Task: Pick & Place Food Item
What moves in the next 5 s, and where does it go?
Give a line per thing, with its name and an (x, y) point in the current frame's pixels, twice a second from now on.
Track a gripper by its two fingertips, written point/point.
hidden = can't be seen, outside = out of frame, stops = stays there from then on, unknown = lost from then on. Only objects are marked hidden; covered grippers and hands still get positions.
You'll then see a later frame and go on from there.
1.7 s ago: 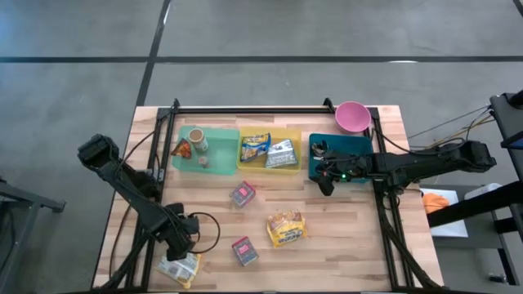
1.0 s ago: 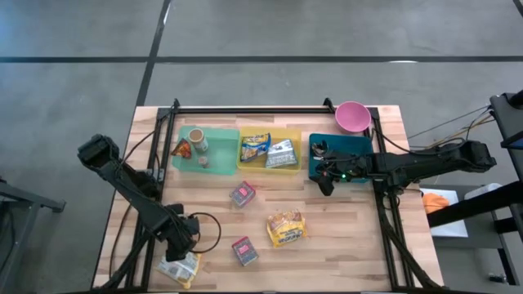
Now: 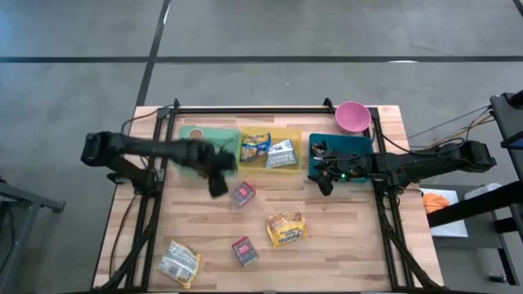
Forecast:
robot's left gripper: (216, 170)/(220, 179) (213, 147)/(219, 153) (211, 150)/(218, 155) (216, 154)/(221, 160) (212, 157)/(218, 164) (213, 158)/(218, 164) (212, 159)/(217, 165) (210, 158)/(216, 165) (210, 158)/(216, 166) (205, 157)/(217, 169) (207, 154)/(220, 167)

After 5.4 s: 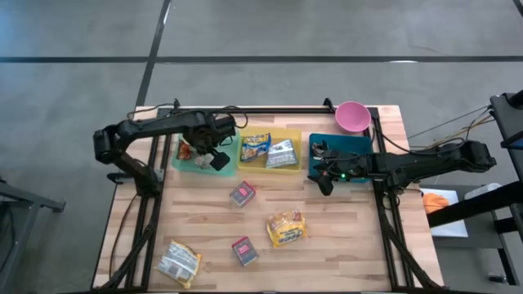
robot's left gripper: (202, 150)/(216, 164) (194, 176)/(205, 193) (171, 212)/(182, 229) (184, 230)/(193, 246) (198, 228)/(200, 243) (203, 237)/(199, 253) (199, 246)/(194, 262) (200, 253)/(195, 268) (198, 249)/(193, 264) stops

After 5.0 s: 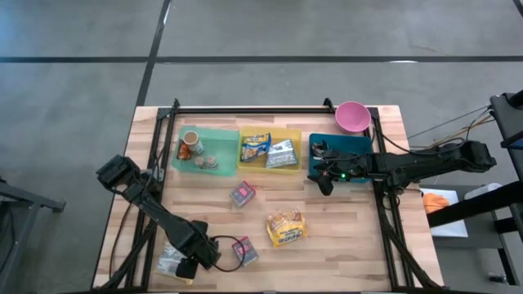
silver and yellow snack bag: (178, 263) (177, 261) (178, 260) (183, 256) (190, 247) (203, 221) (219, 192) (240, 158) (254, 148) (259, 152) (261, 155)
robot's left gripper: (196, 248)/(192, 262) (194, 254)/(193, 257) (192, 258)/(192, 258) (194, 252)/(194, 252) (202, 244)/(202, 244) (204, 216)/(204, 216) (216, 181)/(216, 181) (239, 146)/(239, 146) (250, 135)/(250, 135) (259, 143)/(259, 143) (261, 151)/(261, 151)

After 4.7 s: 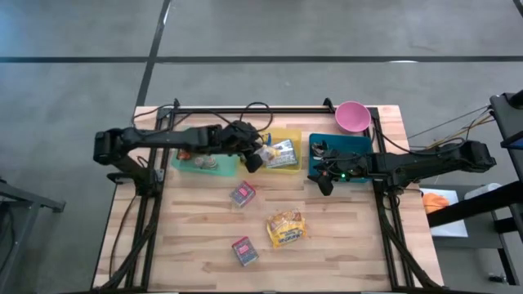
robot's left gripper: (261, 146)/(261, 146) (261, 151)/(261, 151) (260, 149)/(260, 149) (259, 148)/(263, 151) (262, 145)/(270, 153) (262, 169)/(267, 182) (255, 194)/(264, 206) (258, 204)/(265, 217) (269, 222)/(265, 239) (274, 234)/(268, 247) (275, 236)/(267, 248)

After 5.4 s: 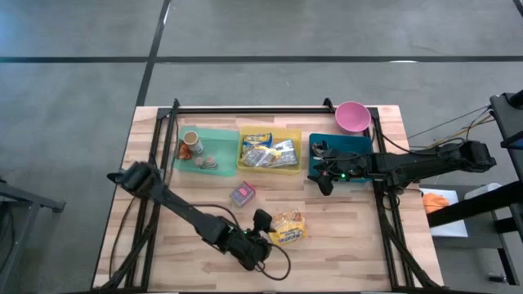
robot's left gripper: (276, 231)/(270, 246) (252, 240)/(242, 255) (254, 241)/(245, 256) (256, 226)/(251, 243) (253, 236)/(244, 252) (252, 236)/(239, 257) (248, 238)/(234, 257) (250, 239)/(235, 257) (250, 239)/(235, 256) (254, 236)/(241, 255) (253, 239)/(244, 253)

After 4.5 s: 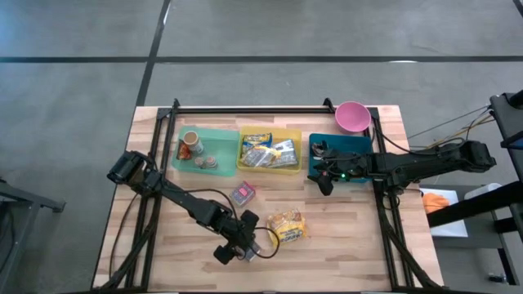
pink and grey box: (248, 248) (249, 247) (251, 245) (253, 243) (256, 242) (258, 242) (259, 243) (261, 245) (259, 238) (259, 233) (260, 230)
robot's left gripper: (254, 236)/(241, 255) (253, 239)/(244, 253) (254, 235)/(245, 251) (256, 233)/(249, 249) (257, 232)/(254, 248) (255, 231)/(257, 247) (258, 234)/(260, 248) (258, 237)/(262, 250) (258, 230)/(260, 242) (256, 223)/(260, 235) (257, 221)/(260, 231)
robot's right gripper: (307, 177)/(312, 169) (307, 177)/(312, 169) (307, 177)/(312, 169) (307, 177)/(312, 169) (307, 177)/(312, 169) (307, 177)/(312, 169) (307, 177)/(312, 169) (307, 177)/(312, 169) (307, 177)/(312, 168) (300, 171)/(304, 163) (308, 203)/(302, 188)

